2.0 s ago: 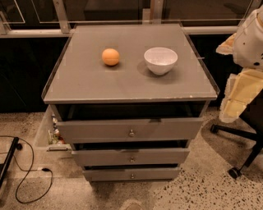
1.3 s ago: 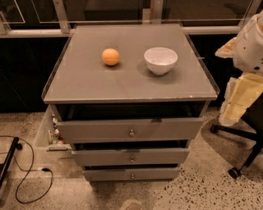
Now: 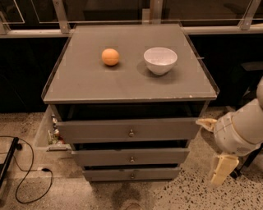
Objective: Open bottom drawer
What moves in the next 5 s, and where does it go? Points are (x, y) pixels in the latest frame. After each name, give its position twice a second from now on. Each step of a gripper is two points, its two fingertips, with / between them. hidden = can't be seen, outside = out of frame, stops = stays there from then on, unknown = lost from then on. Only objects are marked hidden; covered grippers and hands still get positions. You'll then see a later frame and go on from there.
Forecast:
robot gripper: (196, 121)/(213, 185) (191, 129)/(207, 188) (190, 130)/(206, 189) (182, 145)/(199, 201) (179, 155)/(196, 207) (179, 162)/(195, 208) (181, 164)/(195, 208) (181, 164)/(193, 208) (180, 160)/(188, 203) (179, 157)/(185, 198) (179, 155)/(182, 194)

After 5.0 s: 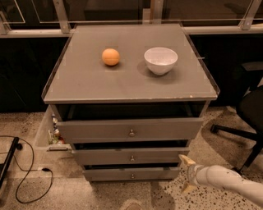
robot gripper: (179, 155)/(182, 194) (175, 159)/(177, 198) (169, 164)/(172, 202) (167, 164)/(169, 201) (165, 164)/(167, 199) (164, 164)/(165, 196) (163, 164)/(163, 193) (162, 164)/(162, 191) (161, 164)/(161, 190) (159, 165)/(158, 184) (156, 166)/(156, 179)

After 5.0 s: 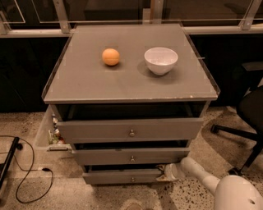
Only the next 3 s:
gray drawer with metal knob: (131, 174) (131, 175) (131, 176) (131, 177) (131, 181) (131, 185) (131, 188)
robot gripper: (156, 166)/(156, 179) (156, 168)/(157, 181) (157, 170)/(158, 184) (158, 172)/(159, 186) (160, 179)/(162, 195) (164, 188)/(167, 206) (164, 194)/(168, 208)

